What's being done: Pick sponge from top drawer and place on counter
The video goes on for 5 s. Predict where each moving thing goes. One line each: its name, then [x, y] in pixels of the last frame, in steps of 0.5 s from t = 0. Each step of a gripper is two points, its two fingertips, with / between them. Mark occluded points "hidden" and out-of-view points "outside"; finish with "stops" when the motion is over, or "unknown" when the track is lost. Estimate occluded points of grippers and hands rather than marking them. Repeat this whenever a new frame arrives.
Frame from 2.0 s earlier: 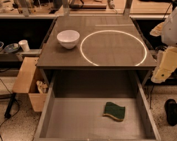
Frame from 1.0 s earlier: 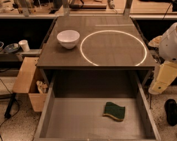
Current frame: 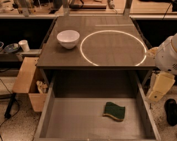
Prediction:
robot gripper with yellow fingers: [148, 101]/[145, 54] [147, 105]/[144, 58] [144, 108]/[143, 62] [140, 113]/[138, 68] [137, 118]/[134, 74] [137, 118]/[135, 74] [131, 123]/[132, 78] [129, 124]/[130, 79] [125, 126]/[126, 82] [121, 128]/[121, 86] [113, 123]/[115, 85]

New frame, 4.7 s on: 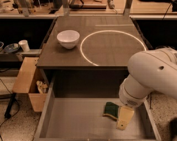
robot gripper with yellow fingers: [119, 129]/[120, 87] [114, 124]/[115, 86] [113, 124]/[115, 88] [113, 123]/[115, 89] [113, 122]/[115, 88] [114, 122]/[116, 88] [116, 121]/[118, 88] [117, 124]/[119, 92] [115, 129]/[118, 97] [111, 129]/[114, 98] [107, 126]/[114, 97]

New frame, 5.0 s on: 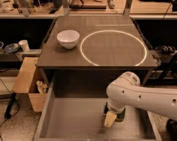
green and yellow sponge: [114, 112] [114, 112] [114, 112] [114, 113] [114, 114] [114, 113] [115, 112] [115, 109] [116, 106] [115, 105] [115, 102]
robot gripper with yellow fingers: [107, 126]/[114, 97] [107, 126]/[114, 97] [108, 124]/[114, 100] [110, 120]/[114, 105] [110, 120]/[113, 109] [111, 119]/[113, 108] [111, 117]/[114, 107] [112, 115]/[115, 103] [113, 112]/[116, 100] [112, 111]/[115, 99] [111, 108]/[114, 95]

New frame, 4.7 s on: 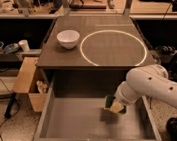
green and yellow sponge: [115, 105] [115, 101] [116, 96] [116, 93] [116, 89] [116, 85] [116, 82] [116, 77] [116, 71] [114, 71] [114, 67]
robot gripper with yellow fingers: [111, 111]/[115, 99] [111, 107]/[114, 93] [112, 103]/[115, 88] [113, 100]/[115, 85] [112, 96]/[115, 80] [112, 92]/[114, 75] [111, 89]/[114, 72] [112, 84]/[114, 67] [112, 78]/[115, 62] [110, 78]/[113, 63] [110, 75]/[113, 60]

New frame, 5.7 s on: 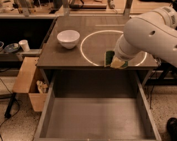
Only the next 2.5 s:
green and yellow sponge: [116, 60] [115, 59] [113, 57] [113, 57] [112, 57] [111, 58]
robot gripper with yellow fingers: [112, 67]/[115, 53] [111, 65]/[114, 52] [110, 64]/[112, 51] [110, 64]/[112, 51] [110, 65]/[113, 48] [110, 67]/[113, 42]

